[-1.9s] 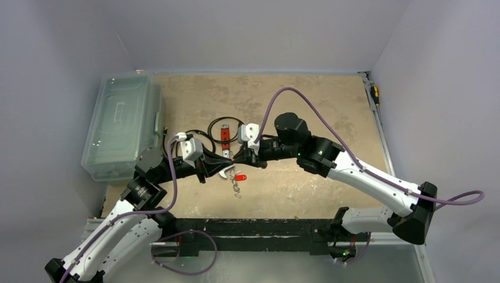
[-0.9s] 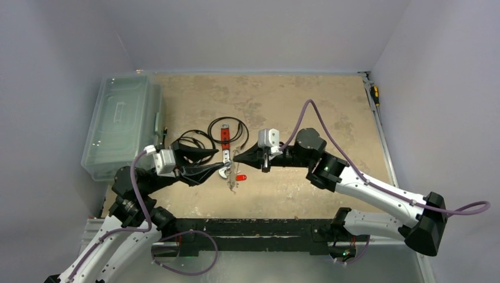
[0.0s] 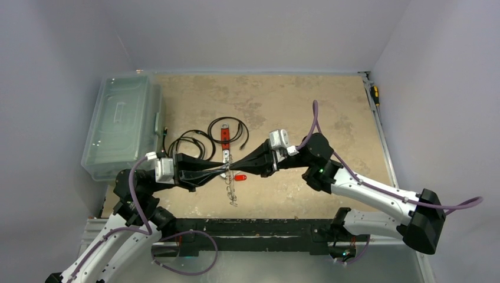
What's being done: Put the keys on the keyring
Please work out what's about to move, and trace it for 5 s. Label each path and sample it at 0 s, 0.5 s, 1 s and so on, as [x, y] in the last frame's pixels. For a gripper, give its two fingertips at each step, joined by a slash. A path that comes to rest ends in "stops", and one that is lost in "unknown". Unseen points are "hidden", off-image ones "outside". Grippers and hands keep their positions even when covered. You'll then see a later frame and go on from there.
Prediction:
large metal keyring with small rings: [230, 181] [230, 180] [229, 179] [228, 178] [226, 182] [223, 179] [222, 168] [218, 164] [219, 175] [226, 186] [223, 182]
robot's left gripper: [224, 163]/[225, 168] [226, 163]/[227, 167] [228, 165]/[228, 166] [227, 165]/[227, 167] [221, 171]/[221, 173] [220, 152]/[221, 153] [216, 149]/[216, 150] [215, 151]/[216, 152] [220, 166]/[220, 167] stops
robot's right gripper: [230, 167]/[230, 167] [229, 167]/[229, 167] [229, 166]/[229, 166] [231, 176]/[228, 157] [240, 174]/[239, 153] [238, 166]/[240, 148] [229, 163]/[230, 150] [234, 157]/[237, 143] [232, 169]/[231, 160] [229, 171]/[228, 163] [227, 175]/[226, 167]

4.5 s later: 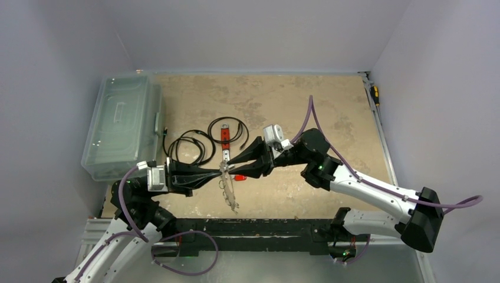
large metal keyring with small rings: [227, 187] [223, 182] [221, 180] [222, 181] [225, 180] [241, 180] [244, 176] [244, 175] [245, 176] [247, 177] [243, 179]
robot's left gripper: [220, 170]/[221, 171] [221, 169]/[221, 171] [221, 169]/[221, 171] [221, 169]/[221, 170] [219, 158]/[222, 173] [224, 160]/[227, 174] [237, 165]/[238, 173] [243, 167]/[244, 172] [243, 170]/[244, 172] stops
robot's right gripper: [229, 172]/[227, 163] [227, 175]/[226, 167] [224, 174]/[223, 171] [222, 172]/[222, 171] [222, 166]/[222, 166] [238, 165]/[238, 165] [244, 167]/[244, 167] [243, 169]/[243, 169] stops

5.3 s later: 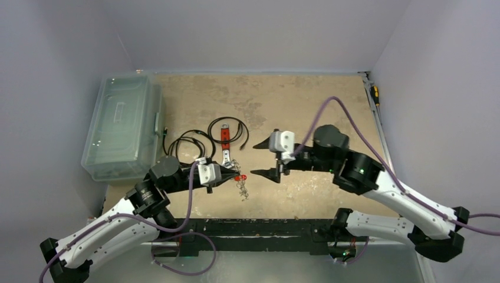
large metal keyring with small rings: [240, 180] [239, 179] [239, 194] [238, 201] [236, 199] [234, 197] [234, 202] [232, 206] [231, 203] [230, 208] [229, 215]
robot's left gripper: [239, 172]/[240, 173] [237, 171]/[237, 172] [236, 181]/[236, 182] [236, 191]/[235, 192] [234, 192]/[234, 193] [231, 192]/[231, 193] [230, 196]/[230, 197] [228, 198]/[228, 199] [227, 198]/[227, 200] [224, 201]/[224, 203] [222, 207]/[222, 208]
robot's right gripper: [251, 170]/[253, 147] [249, 160]/[255, 138] [241, 148]/[252, 130] [246, 142]/[260, 131] [245, 150]/[257, 139] [238, 167]/[246, 157] [235, 177]/[242, 166] [232, 178]/[238, 170] [234, 172]/[239, 167] [236, 176]/[243, 170] [224, 185]/[230, 177]

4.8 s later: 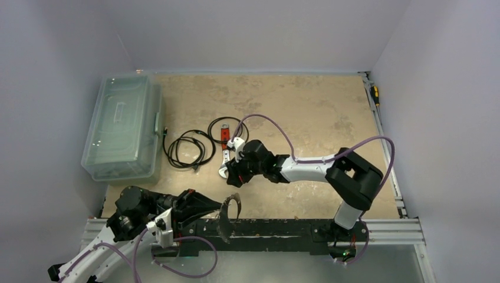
robot's right gripper: [227, 182]/[234, 175] [220, 186]/[227, 179] [237, 183]/[245, 177] [238, 176]/[248, 171] [221, 180]/[231, 176] [241, 177]/[252, 175] [245, 178]/[255, 176] [237, 172]/[247, 172] [241, 169]/[251, 169] [246, 167]/[252, 167] [247, 165]/[249, 165]

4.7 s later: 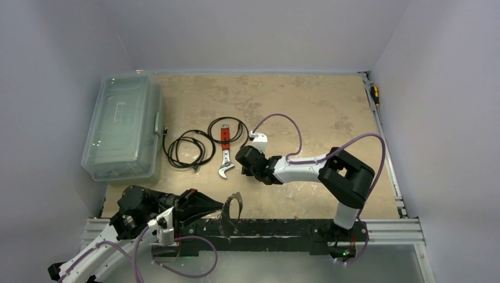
large metal keyring with small rings: [230, 215] [230, 215] [231, 215] [231, 214] [233, 213] [236, 210] [240, 207] [241, 207] [240, 210] stops
key with red tag: hidden [243, 170] [243, 169] hidden [266, 151] [263, 154] [257, 158] [250, 177] [243, 192] [241, 196] [241, 196]
robot's left gripper: [224, 206]/[223, 208] [224, 206]/[224, 207] [224, 206]/[224, 207] [225, 206]/[224, 207] [227, 205]/[227, 206] [231, 206]/[231, 207] [238, 203]/[238, 204] stops
robot's right gripper: [245, 165]/[250, 165] [248, 165]/[249, 165] [249, 164]/[249, 164] [255, 159]/[255, 159] [262, 148]/[262, 148] [265, 144]/[265, 144] [259, 151]/[259, 151] [250, 171]/[250, 171] [241, 187]/[241, 187] [236, 199]/[236, 199] [235, 201]/[235, 201]

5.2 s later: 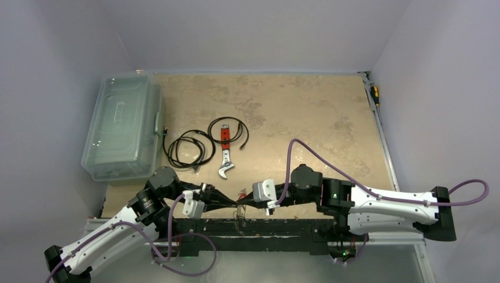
key with red tag: [241, 197] [241, 199] [241, 200] [240, 204] stops

